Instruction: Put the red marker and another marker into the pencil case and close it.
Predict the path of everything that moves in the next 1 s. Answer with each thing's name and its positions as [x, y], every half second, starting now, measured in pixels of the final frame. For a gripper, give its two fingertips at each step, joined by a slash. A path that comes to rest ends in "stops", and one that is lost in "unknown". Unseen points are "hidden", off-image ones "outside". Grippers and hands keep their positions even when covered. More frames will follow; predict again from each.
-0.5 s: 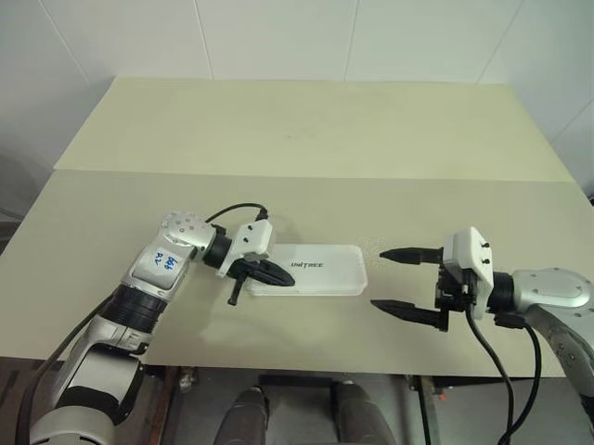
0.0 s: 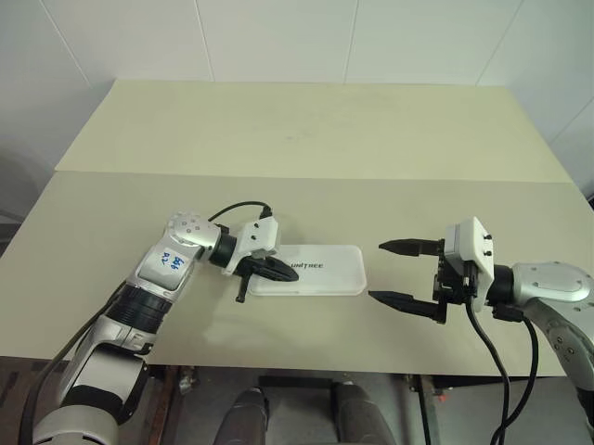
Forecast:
left gripper: [298, 275]/[297, 279] [282, 219]/[283, 243] [252, 225]/[256, 271]
right gripper: [379, 246]/[368, 292] [374, 240]/[363, 286] [378, 217]/[364, 261]

